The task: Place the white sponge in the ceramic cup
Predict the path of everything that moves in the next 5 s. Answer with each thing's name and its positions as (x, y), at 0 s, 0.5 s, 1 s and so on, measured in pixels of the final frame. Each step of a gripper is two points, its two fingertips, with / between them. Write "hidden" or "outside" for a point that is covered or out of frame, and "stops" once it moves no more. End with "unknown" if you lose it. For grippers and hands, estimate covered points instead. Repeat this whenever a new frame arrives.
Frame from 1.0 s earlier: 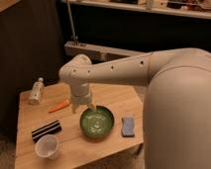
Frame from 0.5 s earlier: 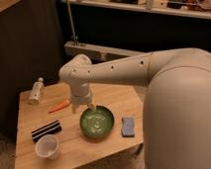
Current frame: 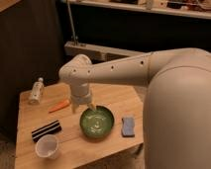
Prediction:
robot's right gripper: (74, 111)/(94, 109) (74, 111)/(94, 109) (74, 111)/(95, 109) (84, 108)/(105, 107) (108, 104)/(129, 104) (111, 104)/(131, 104) (111, 111)/(131, 111) (118, 122)/(136, 122) (121, 120)/(139, 121) (119, 122)/(136, 122) (117, 122)/(134, 121)

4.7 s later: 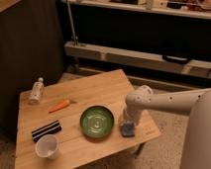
pale blue-gray sponge: (128, 127) (127, 128) (125, 127) (124, 123) (123, 120) (101, 110) (79, 114) (58, 127) (47, 132) (44, 136) (43, 139)
robot's right gripper: (118, 122)/(135, 121) (117, 122)/(132, 122) (124, 123)/(127, 123) (134, 119)/(135, 119) (122, 113)/(123, 113) (104, 103)/(105, 103) (79, 109)/(80, 109) (56, 119)/(58, 119) (50, 123)/(51, 122) (44, 126)/(46, 125) (41, 131)/(42, 130)

